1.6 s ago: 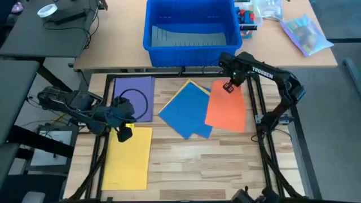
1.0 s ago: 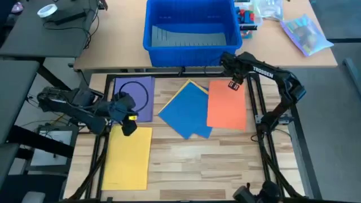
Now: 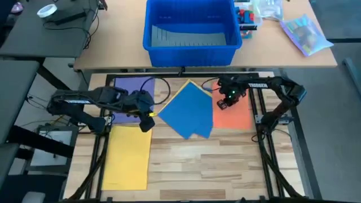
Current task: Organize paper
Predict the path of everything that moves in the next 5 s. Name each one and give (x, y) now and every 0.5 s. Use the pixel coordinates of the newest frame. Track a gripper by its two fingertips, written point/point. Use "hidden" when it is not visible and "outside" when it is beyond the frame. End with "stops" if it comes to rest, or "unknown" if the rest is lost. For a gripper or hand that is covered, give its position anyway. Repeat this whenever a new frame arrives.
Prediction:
blue paper sheet: (187, 110) (187, 110) (187, 110) (187, 110) (186, 123) (186, 125) stops
yellow paper sheet: (187, 108) (187, 108) (187, 108) (187, 108) (185, 120) (185, 122) stops
blue paper sheet: (194, 110) (194, 110) (194, 110) (194, 110) (193, 120) (193, 122) stops
left gripper: (152, 117)/(154, 112) (154, 114)/(155, 109) (164, 113)/(165, 108) (187, 115)/(187, 110) (185, 137)/(185, 133) (182, 131)/(182, 126) (183, 128)/(184, 124) (186, 129)/(186, 125) stops
right gripper: (228, 98)/(235, 102) (229, 95)/(235, 99) (225, 96)/(231, 101) (214, 104)/(219, 112) (216, 107)/(221, 114) (214, 118)/(218, 125) (209, 124)/(212, 132) (202, 129)/(205, 138) (196, 128)/(199, 137) (195, 130)/(198, 139) (196, 139)/(199, 148)

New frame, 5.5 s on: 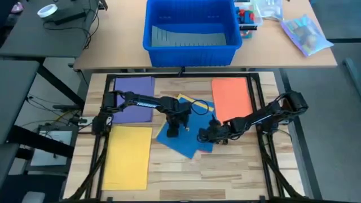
blue paper sheet: (186, 126) (186, 126) (184, 125) (186, 126) (190, 140) (195, 147) (200, 155) (205, 162) (211, 166) (218, 171) (228, 164)
yellow paper sheet: (185, 123) (185, 123) (184, 123) (185, 124) (188, 136) (193, 143) (197, 149) (202, 156) (200, 157) (198, 157) (191, 154)
purple paper sheet: hidden hidden (185, 123) (186, 125) (186, 124) (186, 124) (186, 124) (186, 124) (184, 123) (182, 123) (174, 120)
blue paper sheet: (193, 125) (193, 125) (193, 125) (195, 126) (195, 126) (195, 126) (195, 126) (195, 126) (193, 125) (191, 124) (184, 121)
red paper sheet: (191, 125) (191, 125) (191, 125) (193, 126) (193, 126) (193, 126) (193, 126) (193, 126) (191, 125) (189, 124) (183, 121)
right gripper: (200, 133)/(203, 142) (199, 128)/(202, 137) (196, 127)/(199, 136) (196, 127)/(197, 130) (202, 136)/(202, 139) (207, 143)/(208, 145) (212, 149)/(213, 151) (218, 155)/(219, 157) (222, 159)/(223, 161) (226, 162)/(227, 165) (233, 157)/(234, 160)

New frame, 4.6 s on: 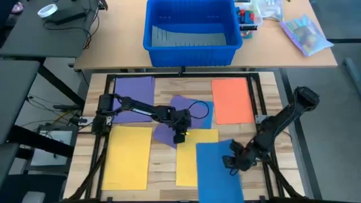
blue paper sheet: (219, 172) (231, 162) (234, 159) (233, 159) (231, 159) (230, 158) (231, 157) (236, 158) (241, 157) stops
yellow paper sheet: (197, 157) (189, 153) (187, 151) (187, 151) (187, 151) (187, 151) (186, 151) (186, 151) (186, 151) (181, 152) (185, 154)
purple paper sheet: (182, 122) (172, 119) (169, 118) (169, 118) (169, 118) (169, 118) (169, 118) (169, 118) (168, 118) stops
blue paper sheet: (191, 124) (183, 120) (181, 119) (180, 118) (180, 118) (180, 118) (180, 118) (180, 118) (179, 118) stops
red paper sheet: (189, 124) (181, 120) (179, 119) (179, 118) (179, 118) (179, 118) (178, 118) (178, 118) (177, 118) stops
left gripper: (186, 135)/(187, 131) (181, 134)/(182, 130) (180, 134)/(181, 130) (180, 134)/(180, 130) (180, 134)/(180, 130) (180, 134)/(180, 130) (179, 134)/(180, 130) (179, 134)/(180, 130) (179, 134)/(180, 130) (185, 135)/(186, 131) (177, 155)/(178, 151)
right gripper: (227, 163)/(228, 165) (234, 156)/(235, 158) (237, 154)/(238, 156) (235, 155)/(236, 157) (231, 156)/(232, 159) (227, 158)/(229, 161) (222, 159)/(226, 165) (225, 160)/(229, 167) (228, 159)/(232, 165) (212, 149)/(215, 157) (208, 140)/(210, 148)

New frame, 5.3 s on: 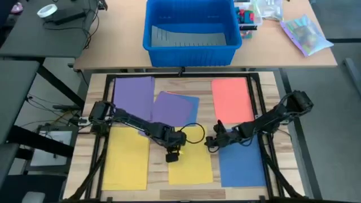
yellow paper sheet: (190, 155) (193, 151) (189, 148) (164, 151) (146, 153) (133, 155) (127, 154) (127, 153) (126, 154) stops
left gripper: (180, 155)/(181, 151) (184, 150)/(184, 146) (165, 140)/(167, 136) (125, 121)/(127, 116) (112, 116)/(114, 111) (109, 115)/(110, 111) stops
right gripper: (207, 140)/(210, 148) (200, 144)/(202, 151) (194, 145)/(195, 148) (160, 148)/(161, 150) (144, 150)/(145, 152) (137, 150)/(137, 153) (132, 150)/(132, 151) (130, 148)/(131, 150) (131, 150)/(132, 152) (133, 149)/(134, 155) (135, 149)/(138, 156)

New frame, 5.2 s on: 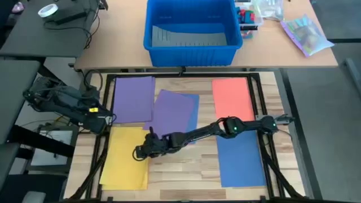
blue paper sheet: (177, 117) (177, 117) (177, 117) (177, 117) (177, 117) (177, 117) (177, 117) (177, 117) (177, 117) (178, 117) (184, 114)
red paper sheet: (175, 117) (175, 117) (175, 117) (175, 117) (175, 117) (175, 117) (175, 117) (175, 117) (175, 117) (177, 117) (182, 115)
left gripper: (108, 116)/(109, 112) (108, 116)/(109, 112) (108, 116)/(109, 112) (108, 116)/(109, 112) (108, 116)/(110, 112) (113, 117)/(115, 113) (132, 120)/(134, 117) (155, 122)/(156, 118) (170, 120)/(171, 116) (179, 126)/(179, 121) (183, 121)/(183, 117)
right gripper: (136, 149)/(139, 157) (140, 144)/(144, 151) (145, 148)/(150, 154) (148, 150)/(154, 156) (149, 150)/(155, 155) (159, 149)/(165, 155) (172, 142)/(178, 149) (182, 133)/(187, 141) (196, 133)/(199, 141) (195, 134)/(199, 142) (193, 129)/(196, 137)

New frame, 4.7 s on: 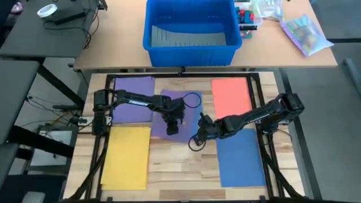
purple paper sheet: (174, 115) (177, 114) (177, 114) (177, 114) (176, 114) (174, 114) (174, 114) (174, 114) (176, 114) (169, 109) (153, 100)
left gripper: (183, 125)/(183, 121) (183, 118)/(183, 114) (175, 111)/(175, 107) (173, 115)/(173, 110) (171, 117)/(171, 113) (171, 118)/(171, 113) (171, 118)/(171, 113) (171, 118)/(171, 113) (171, 114)/(171, 110) (147, 98)/(147, 94) (110, 82)/(110, 78)
right gripper: (195, 134)/(198, 143) (192, 125)/(195, 134) (188, 112)/(190, 120) (188, 112)/(190, 120) (186, 112)/(189, 121) (181, 113)/(183, 120) (179, 112)/(181, 119) (178, 112)/(179, 116) (178, 112)/(179, 114) (169, 106)/(169, 108) (149, 95)/(150, 97)

